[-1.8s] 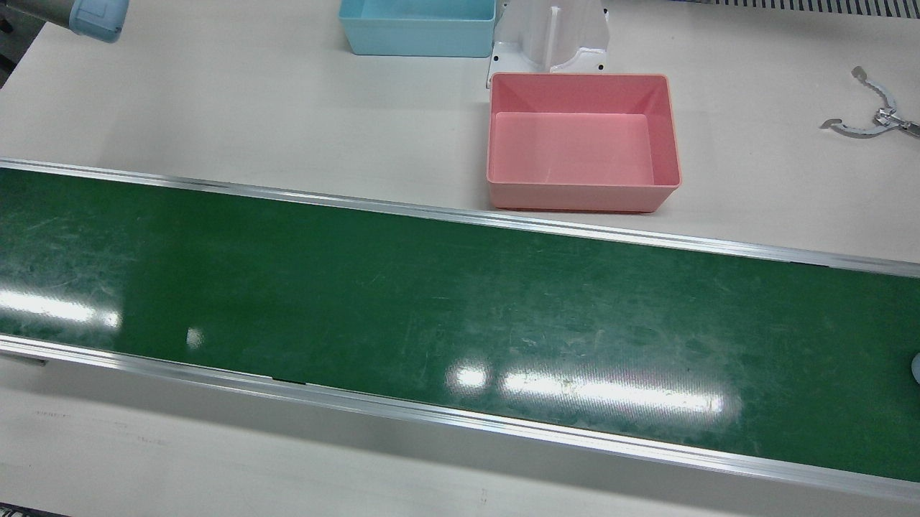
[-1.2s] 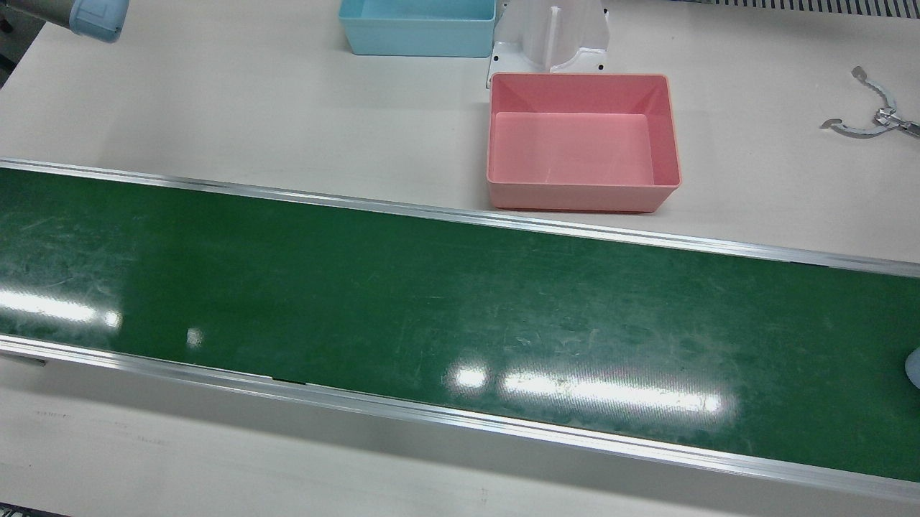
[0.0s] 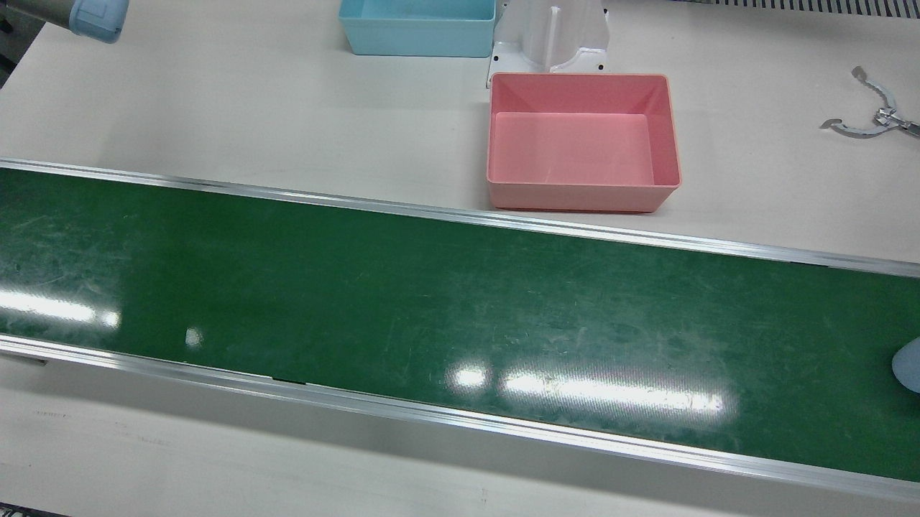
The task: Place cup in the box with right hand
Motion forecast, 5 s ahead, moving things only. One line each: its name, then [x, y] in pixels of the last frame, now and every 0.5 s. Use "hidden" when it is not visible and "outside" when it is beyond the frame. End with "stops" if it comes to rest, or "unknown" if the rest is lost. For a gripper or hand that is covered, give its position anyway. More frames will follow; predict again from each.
light blue plastic cup: [908, 365] [906, 363] [903, 362] [901, 361] [899, 359] [897, 358] [895, 356] [892, 354] [890, 353] stops

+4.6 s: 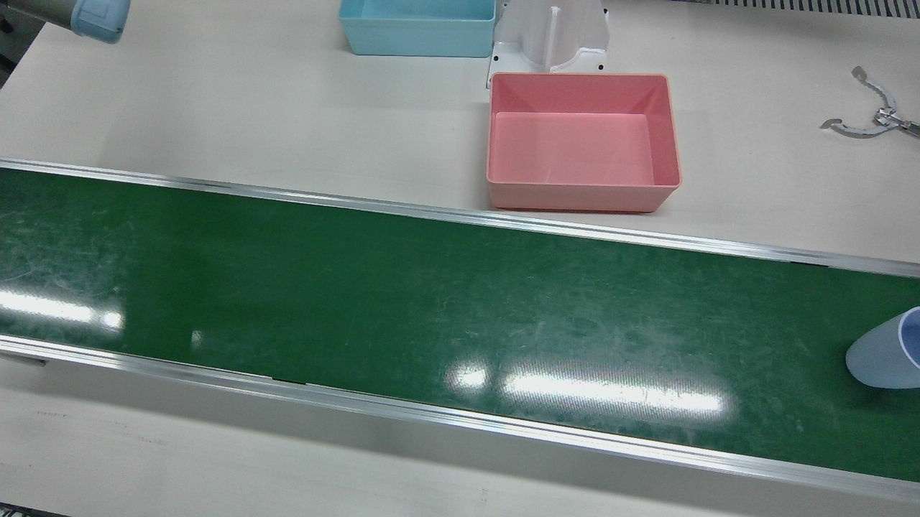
light blue plastic cup: [887, 350] [885, 349] [883, 348] [881, 346] [878, 345] [876, 344] [873, 343] [870, 342] [867, 342] stops

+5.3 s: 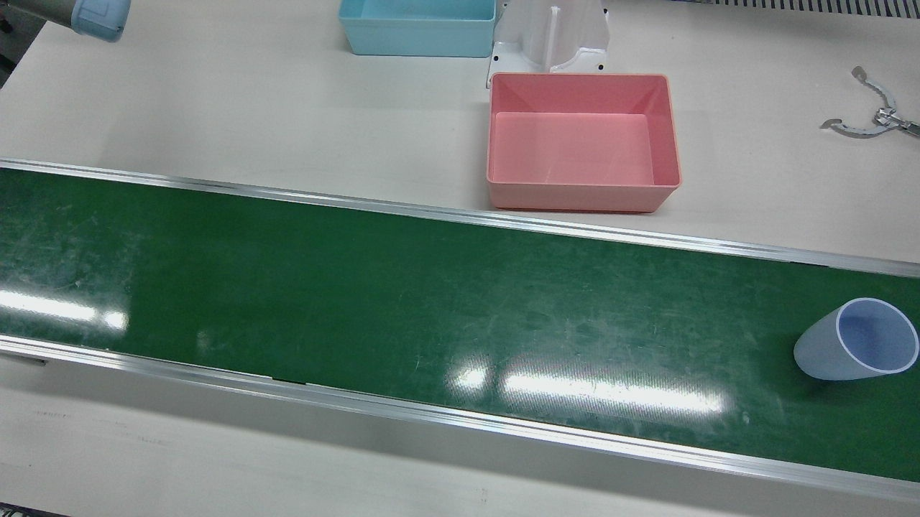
light blue plastic cup: [858, 339] [853, 339] [848, 339] [843, 338] [838, 337] [833, 336] [828, 336] [823, 335] [818, 334] [813, 333] [807, 333]

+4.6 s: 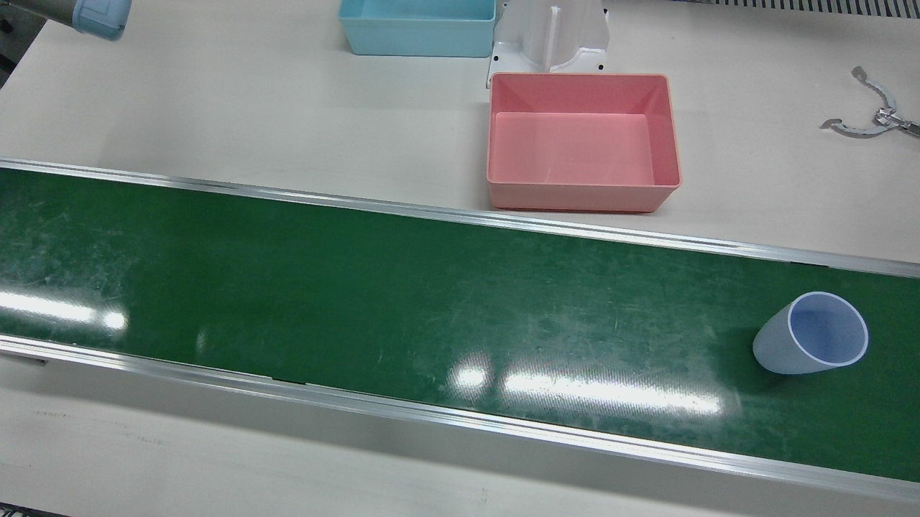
light blue plastic cup: [812, 333] [806, 333] [800, 332] [795, 331] [790, 330] [784, 330] [778, 329] [773, 328] [768, 327] [762, 327] [757, 326]

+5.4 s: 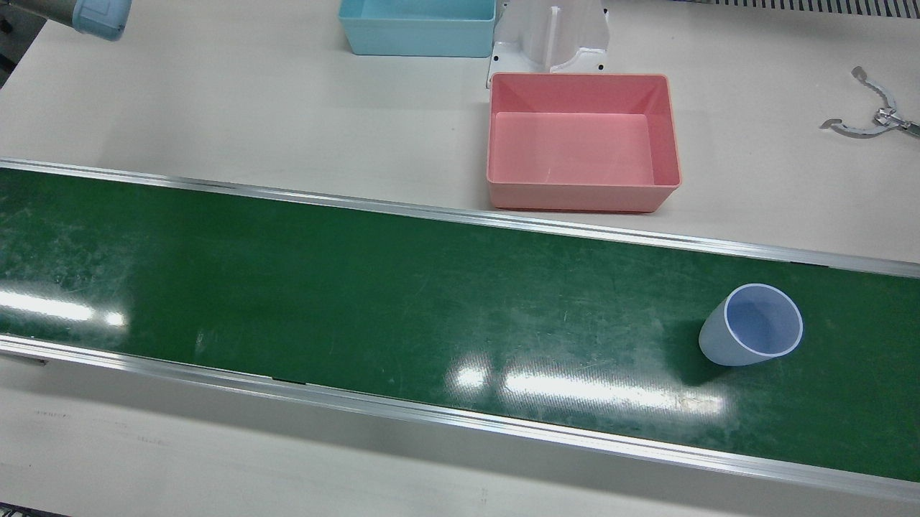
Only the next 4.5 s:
light blue plastic cup: [752, 325] [747, 324] [741, 323] [735, 322] [730, 321] [724, 321] [719, 320] [714, 320] [709, 319] [703, 318]

